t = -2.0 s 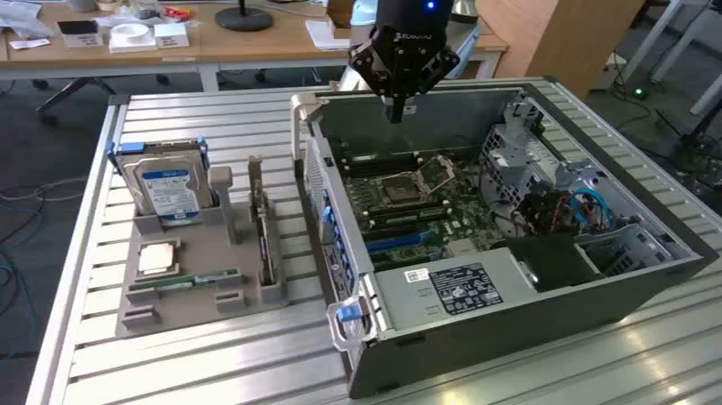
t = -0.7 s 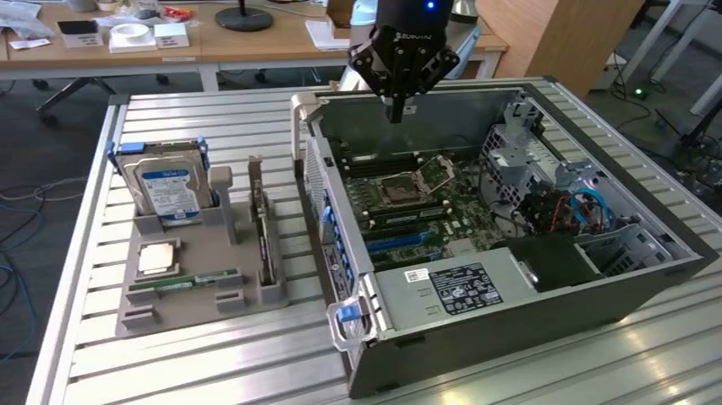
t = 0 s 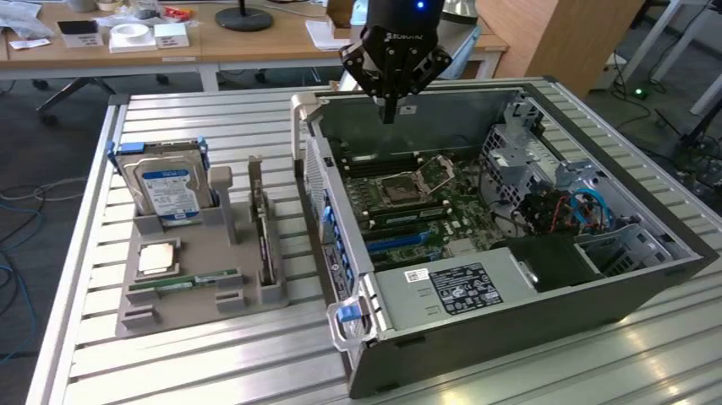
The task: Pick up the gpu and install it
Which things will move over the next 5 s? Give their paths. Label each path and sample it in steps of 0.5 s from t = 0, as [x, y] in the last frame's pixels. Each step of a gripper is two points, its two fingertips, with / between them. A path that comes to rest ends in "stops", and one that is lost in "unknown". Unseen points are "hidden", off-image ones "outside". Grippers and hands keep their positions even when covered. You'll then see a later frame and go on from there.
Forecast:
gripper: [385, 119]/[384, 119] [379, 119]/[378, 120] [372, 120]/[372, 120] [367, 120]/[366, 120] [362, 121]/[362, 121] [358, 121]/[357, 121] [353, 122]/[352, 122] [348, 122]/[347, 122] [343, 122]/[342, 122] [336, 123]/[336, 123] [329, 124]/[328, 124]

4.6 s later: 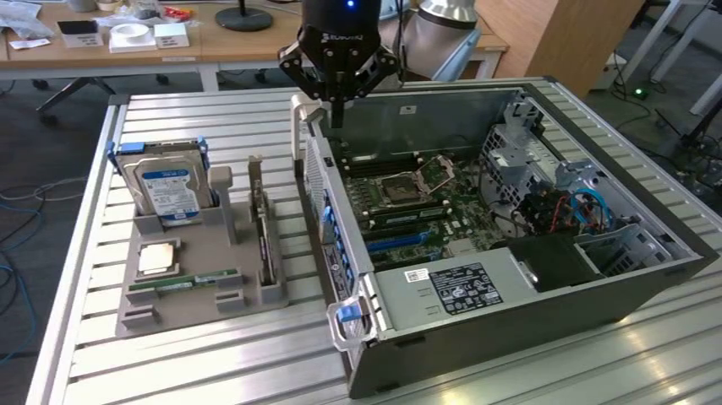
gripper: [335, 123]/[334, 123] [327, 124]/[326, 124] [318, 124]/[318, 125] [309, 125]/[308, 125] [299, 126]/[298, 126] [291, 127]/[290, 127] [281, 128]/[281, 128] [270, 129]/[270, 129] [263, 131]/[262, 131] stops

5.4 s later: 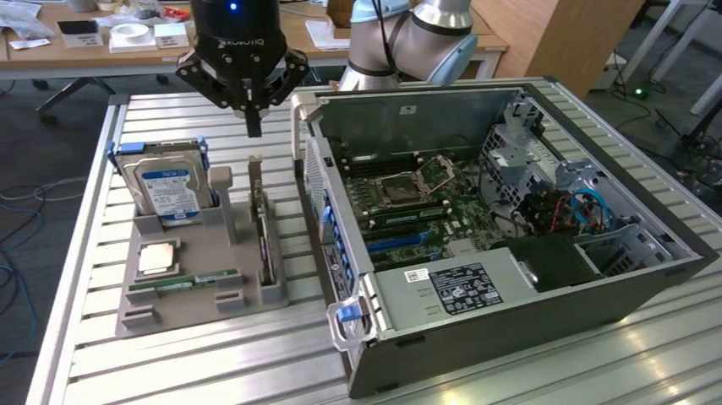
gripper: [255, 132]/[254, 132] [251, 132]/[251, 132] [251, 133]/[250, 133] [250, 136]/[250, 136] [250, 142]/[250, 142] [250, 148]/[250, 148] stops

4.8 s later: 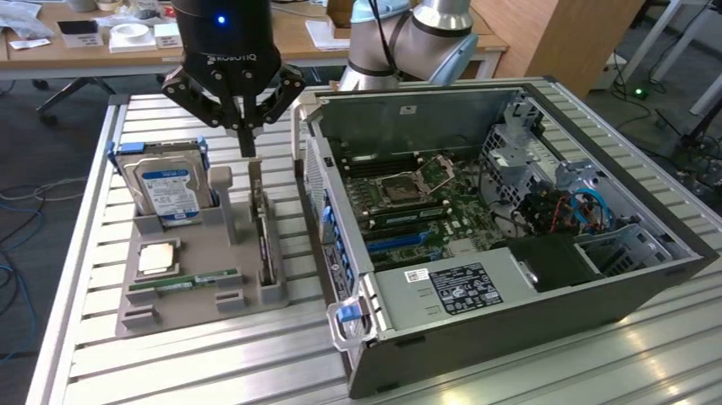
gripper: [248, 152]/[248, 152] [254, 152]/[242, 153] [261, 151]/[235, 153] [263, 152]/[233, 154] [264, 158]/[235, 160] [264, 164]/[236, 166] [265, 167]/[236, 169] [265, 171]/[237, 173] stops

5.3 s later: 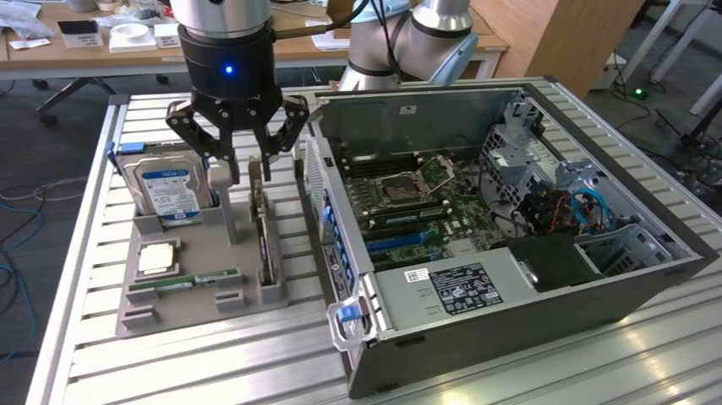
gripper: [266, 175]/[238, 177] [266, 176]/[238, 179] [266, 178]/[238, 180] [266, 179]/[238, 181] [266, 180]/[239, 182] [266, 181]/[239, 183] [266, 183]/[239, 185] [267, 186]/[240, 188] stops

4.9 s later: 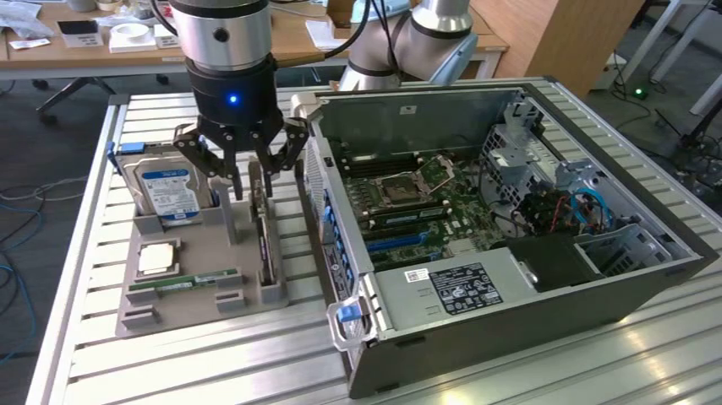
gripper: [267, 191]/[241, 193] [267, 191]/[241, 193] [267, 191]/[241, 193] [268, 192]/[241, 194] [268, 196]/[242, 198] [268, 199]/[242, 201] [268, 200]/[242, 202] [268, 200]/[242, 202] [268, 200]/[243, 202] [269, 203]/[243, 205] [269, 207]/[244, 210]

